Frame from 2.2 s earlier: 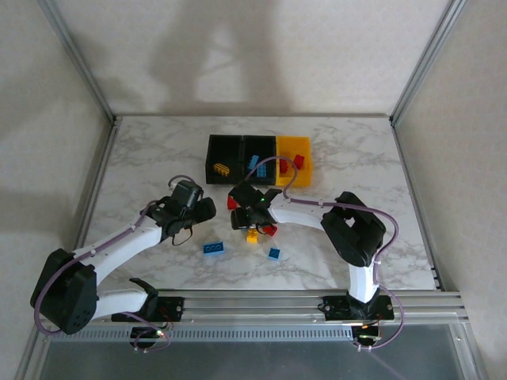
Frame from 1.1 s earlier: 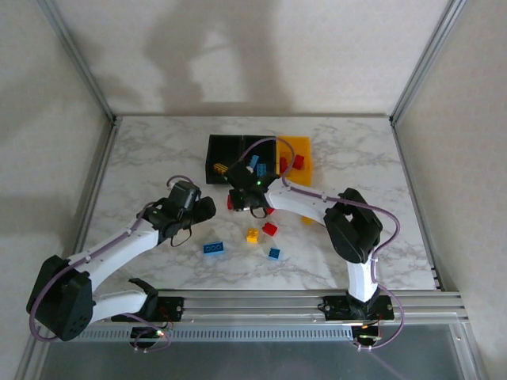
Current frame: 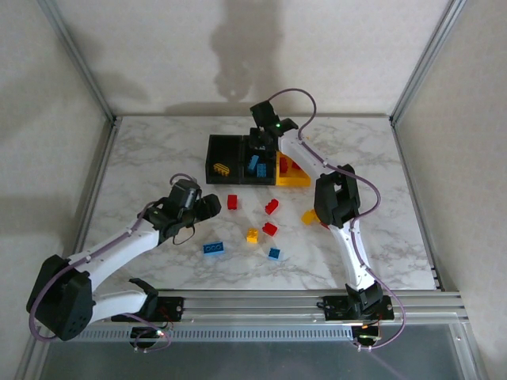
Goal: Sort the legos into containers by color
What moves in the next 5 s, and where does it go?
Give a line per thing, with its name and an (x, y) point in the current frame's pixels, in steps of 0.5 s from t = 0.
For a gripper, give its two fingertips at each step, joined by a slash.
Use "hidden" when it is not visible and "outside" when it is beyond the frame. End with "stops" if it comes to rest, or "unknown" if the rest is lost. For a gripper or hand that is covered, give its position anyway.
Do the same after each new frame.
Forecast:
small blue lego brick: hidden hidden hidden hidden (193, 209) (193, 208) (193, 208) (197, 202) (228, 180) (255, 168) (265, 167)
robot's left gripper: (197, 209)/(215, 203) (198, 211)/(216, 204) (199, 210)/(217, 203) (193, 208)/(213, 200) (185, 198)/(206, 191) (176, 200)/(194, 193) (184, 199)/(195, 195) (190, 193)/(198, 190) (214, 165)/(222, 163) (252, 155)/(259, 154) (261, 154)/(269, 153)
robot's right gripper: (256, 142)/(263, 143) (254, 149)/(262, 149) (251, 147)/(263, 148) (254, 150)/(268, 150) (253, 183)/(267, 182) (255, 194)/(268, 193) (255, 195)/(268, 194) (259, 194)/(272, 193) (265, 198)/(278, 197) (279, 208)/(291, 208) (286, 206)/(299, 208)

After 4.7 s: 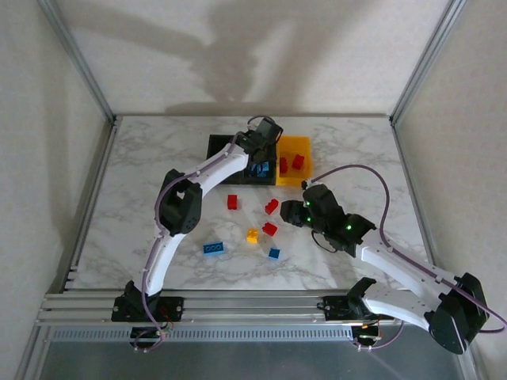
red lego brick: (272, 207) (272, 207) (272, 207) (272, 207) (272, 207) hidden hidden hidden (289, 159) (286, 154) (286, 154)
robot's left gripper: (261, 153)/(268, 152) (260, 155)/(271, 153) (256, 157)/(271, 155) (228, 177)/(246, 175) (210, 198)/(228, 196) (211, 199)/(229, 197) (219, 199)/(236, 196) (222, 199)/(239, 196) (222, 199)/(239, 196) (217, 199)/(234, 195) (189, 208)/(207, 200)
robot's right gripper: (284, 207)/(297, 208) (287, 208)/(301, 209) (287, 208)/(303, 209) (275, 205)/(293, 207) (262, 202)/(279, 205) (268, 205)/(273, 206) (284, 180)/(289, 181) (289, 149)/(293, 150) (287, 149)/(295, 151) (288, 144)/(299, 147) (266, 174)/(279, 174)

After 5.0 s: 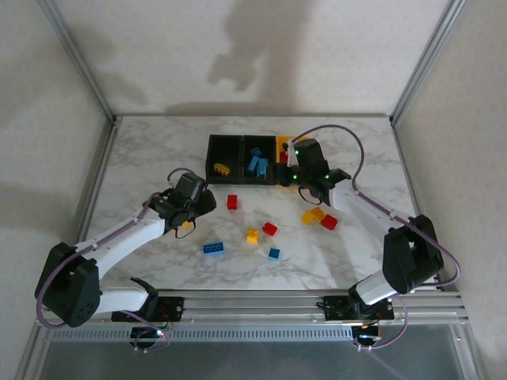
yellow lego brick: (185, 218) hidden hidden hidden hidden hidden hidden hidden (230, 158) stops
robot's left gripper: (190, 208)/(208, 200) (179, 221)/(199, 211) (182, 221)/(193, 216) (190, 206)/(198, 202) (207, 163)/(216, 160) (218, 158)/(227, 155) (220, 159)/(231, 156) (208, 157)/(223, 152) (170, 194)/(190, 187) (155, 224)/(178, 215) (164, 222)/(173, 218)
robot's right gripper: (268, 173)/(280, 172) (260, 189)/(271, 187) (260, 187)/(272, 185) (259, 194)/(270, 192) (259, 196)/(270, 194) (263, 198)/(273, 197) (263, 197)/(274, 196) (262, 195)/(273, 194) (232, 215)/(245, 208) (223, 218)/(236, 210) (224, 218)/(236, 210)

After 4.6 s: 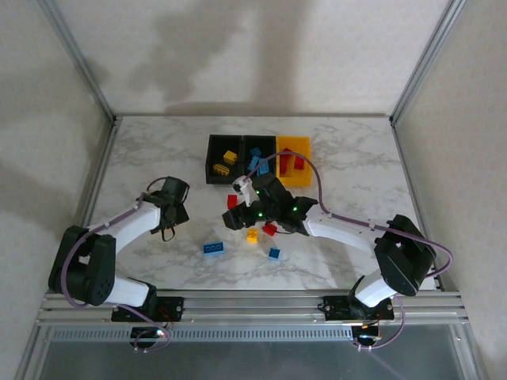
robot's left gripper: (158, 224)/(177, 216) (166, 221)/(174, 218) (183, 187)/(191, 184) (212, 158)/(220, 156) (218, 160)/(230, 157) (219, 158)/(234, 154) (213, 179)/(229, 177) (206, 198)/(222, 196) (200, 209)/(217, 207) (194, 211)/(212, 208) (194, 211)/(212, 208)
robot's right gripper: (223, 218)/(236, 210) (224, 218)/(236, 210) (227, 214)/(240, 206) (241, 200)/(255, 196) (247, 200)/(261, 196) (252, 197)/(266, 194) (259, 198)/(276, 196) (264, 206)/(281, 205) (250, 230)/(267, 228) (246, 233)/(259, 231) (246, 235)/(259, 233)

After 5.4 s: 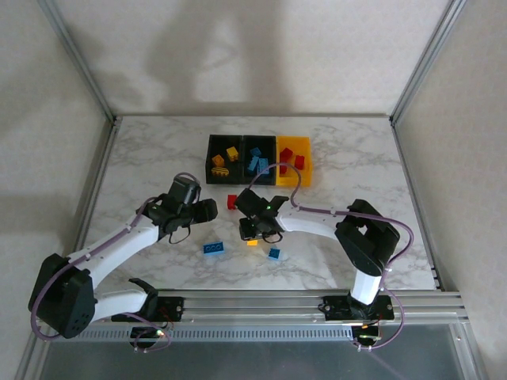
yellow lego brick: (252, 238) (241, 198) (230, 157) (229, 162) (230, 166) (230, 166) (230, 166) (230, 166) hidden hidden (230, 166)
robot's left gripper: (195, 211)/(212, 208) (186, 205)/(203, 199) (187, 205)/(203, 199) (187, 204)/(204, 198) (188, 205)/(205, 198) (191, 215)/(210, 208) (197, 240)/(223, 235) (199, 251)/(220, 248) (213, 230)/(230, 228) (238, 172)/(255, 170) (255, 149)/(271, 147)
robot's right gripper: (246, 234)/(254, 233) (230, 175)/(237, 174) (225, 148)/(233, 148) (225, 152)/(236, 151) (226, 151)/(239, 150) (251, 183)/(267, 181) (268, 203)/(286, 201) (271, 207)/(289, 206) (275, 208)/(293, 207) (280, 208)/(298, 210) (284, 208)/(302, 211)

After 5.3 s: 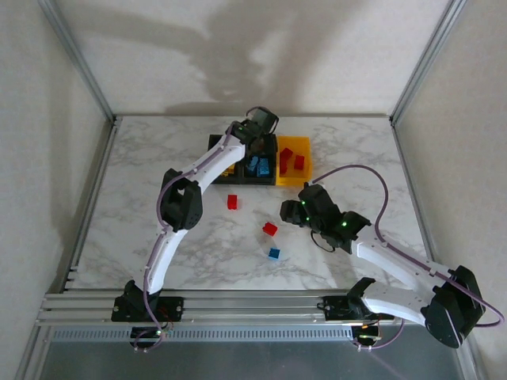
yellow lego brick: hidden hidden hidden (318, 214) (318, 214) (318, 209) (318, 200) (318, 192) (315, 204) (317, 211) (317, 210)
red lego brick: hidden hidden hidden (329, 222) (329, 222) hidden hidden hidden (326, 211) (330, 218) (332, 217)
robot's left gripper: (256, 148)/(272, 146) (256, 151)/(272, 149) (255, 152)/(274, 150) (254, 150)/(275, 147) (254, 185)/(273, 186) (255, 193)/(274, 194) (256, 192)/(274, 193) (254, 191)/(272, 191) (248, 190)/(267, 190) stops
robot's right gripper: (286, 208)/(304, 211) (286, 207)/(305, 210) (288, 208)/(307, 211) (305, 203)/(324, 210) (324, 210)/(342, 221) (324, 217)/(340, 227) (327, 217)/(336, 223) (328, 198)/(337, 203) (323, 203)/(332, 207) (327, 212)/(339, 219) (329, 213)/(342, 221)

